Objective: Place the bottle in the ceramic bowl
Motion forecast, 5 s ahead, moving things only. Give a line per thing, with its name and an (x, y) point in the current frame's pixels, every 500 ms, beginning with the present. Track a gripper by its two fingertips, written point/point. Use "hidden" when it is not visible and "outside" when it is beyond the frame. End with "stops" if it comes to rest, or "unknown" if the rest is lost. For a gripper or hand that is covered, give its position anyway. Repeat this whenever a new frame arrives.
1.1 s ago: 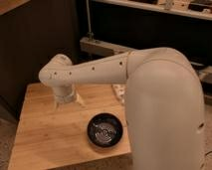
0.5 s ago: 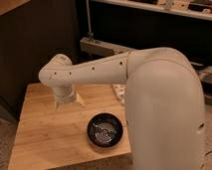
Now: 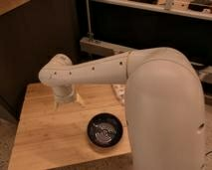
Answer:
robot's right gripper: (57, 109)/(82, 105) (57, 109)/(82, 105) (57, 109)/(82, 105) (73, 101)/(97, 99) (83, 97)/(107, 96) (86, 95)/(109, 95) (99, 86)/(119, 86) (115, 82)/(131, 80) (116, 81)/(132, 79) (113, 80)/(127, 78) (112, 85)/(126, 82)

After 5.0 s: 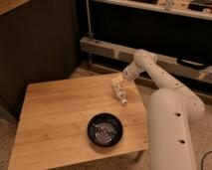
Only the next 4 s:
small white bottle: (119, 91) (119, 91) (118, 90) (116, 89) (112, 89) (106, 98) (108, 109) (109, 114) (110, 119)
robot's right gripper: (112, 85)/(126, 82) (111, 89)/(125, 87) (110, 92)/(123, 90) (113, 92)/(118, 91) (111, 88)/(112, 88) (105, 99)/(106, 99) (107, 111)/(111, 108) (106, 117)/(116, 110) (106, 119)/(117, 112)

